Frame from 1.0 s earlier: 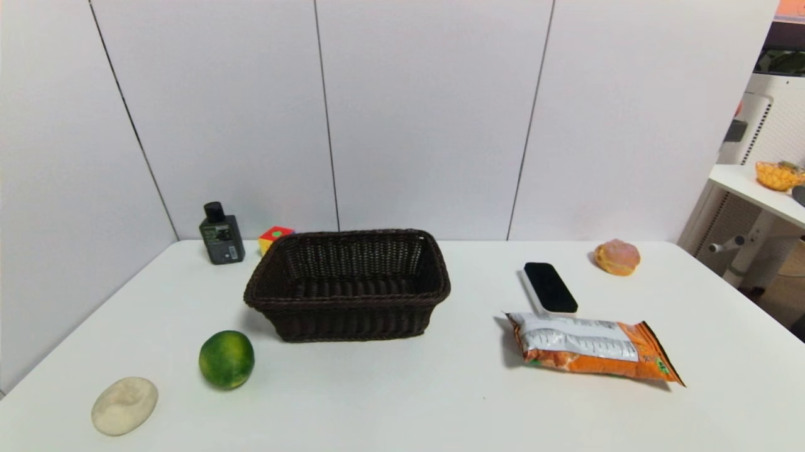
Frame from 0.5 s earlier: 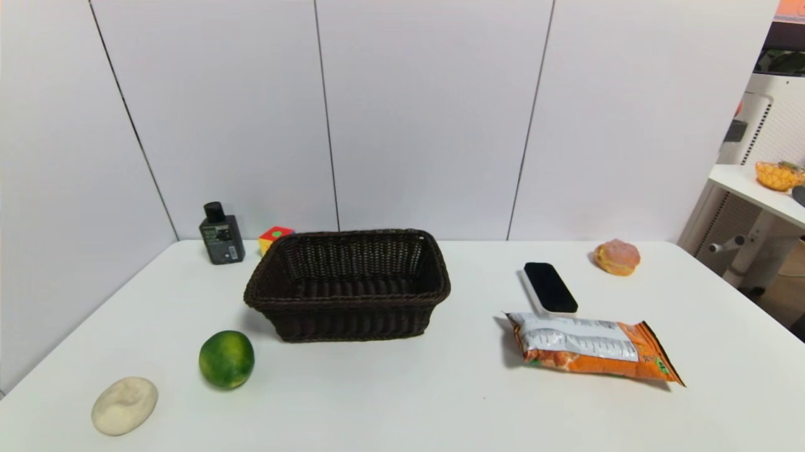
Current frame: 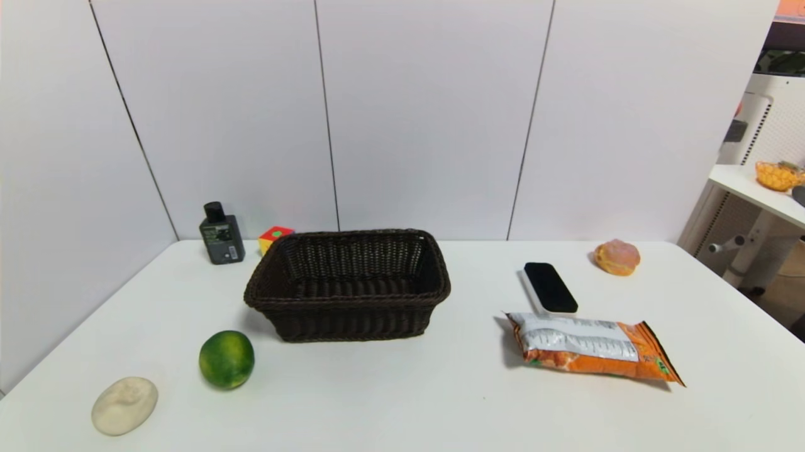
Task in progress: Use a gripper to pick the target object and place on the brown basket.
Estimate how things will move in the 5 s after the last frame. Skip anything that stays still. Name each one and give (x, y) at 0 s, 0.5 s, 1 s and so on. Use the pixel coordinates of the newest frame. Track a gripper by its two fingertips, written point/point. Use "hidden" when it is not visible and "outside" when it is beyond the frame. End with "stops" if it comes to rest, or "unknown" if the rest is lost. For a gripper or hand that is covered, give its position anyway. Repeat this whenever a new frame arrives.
robot's left gripper: outside outside outside/(45, 65) (88, 149)/(160, 150) (154, 193)/(206, 194) (165, 189)/(215, 190) (179, 205)/(226, 207) (182, 210)/(228, 214) (187, 204)/(232, 207) (194, 207)/(236, 209) (195, 202)/(237, 204)

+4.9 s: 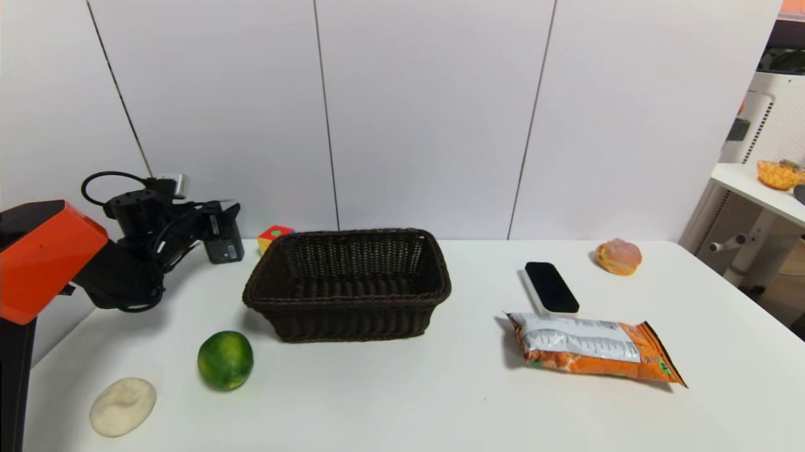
dark gray bottle: (221, 235) (218, 235) (212, 229) (211, 190) (301, 219) (373, 245) (391, 269) (386, 284) stops
robot's left gripper: (195, 203)/(237, 205) (205, 204)/(228, 205) (209, 200)/(223, 201) (200, 147)/(216, 149) (321, 143)/(337, 148) (385, 203)/(399, 211) (366, 205)/(395, 219) (317, 150)/(364, 168) (38, 164)/(122, 181) outside/(47, 441) outside

